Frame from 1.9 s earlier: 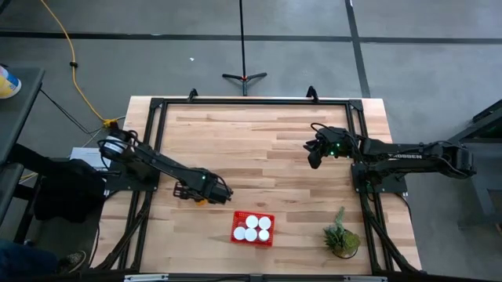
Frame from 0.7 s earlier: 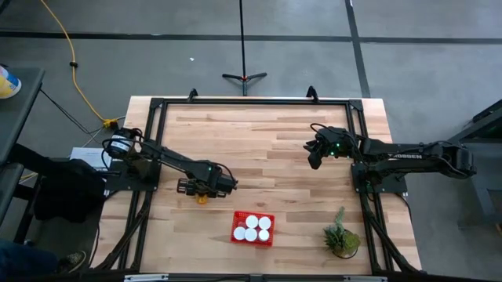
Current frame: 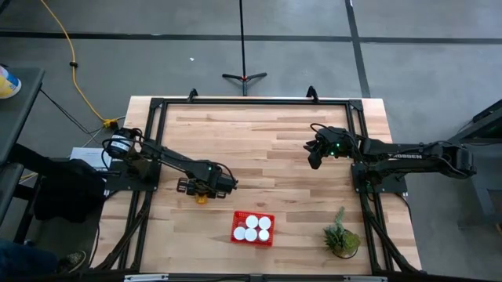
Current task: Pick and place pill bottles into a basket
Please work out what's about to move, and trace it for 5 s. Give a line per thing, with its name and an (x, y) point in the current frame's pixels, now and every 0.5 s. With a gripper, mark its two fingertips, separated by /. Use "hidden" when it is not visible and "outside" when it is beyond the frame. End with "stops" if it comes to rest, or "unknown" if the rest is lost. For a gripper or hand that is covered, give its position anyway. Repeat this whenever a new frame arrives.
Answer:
amber pill bottle with white cap: (202, 196) (204, 194) (209, 192) (214, 192) (219, 192) (228, 191) (238, 197) (242, 204) (241, 211) stops
robot's left gripper: (195, 194)/(207, 196) (198, 192)/(210, 194) (204, 191)/(215, 193) (213, 191)/(224, 195) (217, 191)/(225, 199) (231, 189)/(236, 198) (240, 195)/(243, 206) (243, 201)/(246, 213) (244, 208)/(246, 220) stops

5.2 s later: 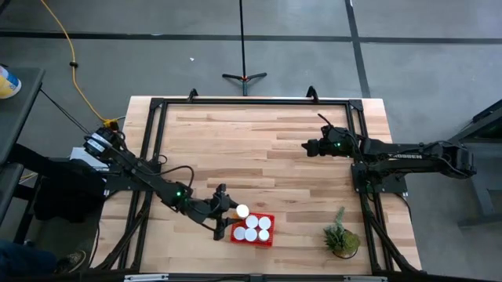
robot's left gripper: (243, 208)/(244, 221) (244, 209)/(244, 223) (246, 211)/(246, 224) (246, 210)/(246, 223) (246, 209)/(247, 222) (247, 211)/(247, 224) (247, 213)/(247, 226) (246, 212)/(247, 226) (247, 207)/(248, 226) (253, 206)/(252, 217) (259, 155)/(259, 157)
robot's right gripper: (302, 145)/(304, 145) (301, 145)/(304, 145) (301, 145)/(304, 145) (301, 145)/(304, 145) (301, 145)/(304, 145) (301, 145)/(304, 145) (300, 143)/(303, 143) (300, 143)/(302, 143) (300, 143)/(302, 142) (298, 136)/(299, 135) (297, 135)/(299, 133)

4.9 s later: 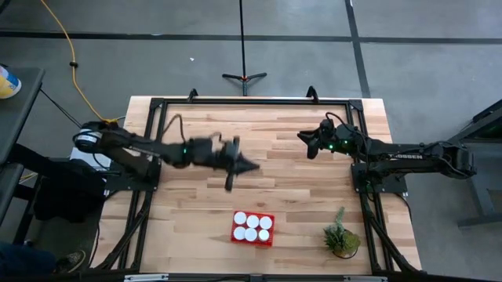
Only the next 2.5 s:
robot's left gripper: (259, 166)/(259, 168) (244, 139)/(244, 140) (203, 157)/(203, 158) (193, 158)/(193, 159) (194, 159)/(194, 161) (198, 160)/(198, 161)
robot's right gripper: (297, 134)/(299, 132) (295, 142)/(296, 139) (293, 138)/(294, 135) (299, 150)/(299, 150) (315, 156)/(315, 156) (315, 160)/(315, 160)

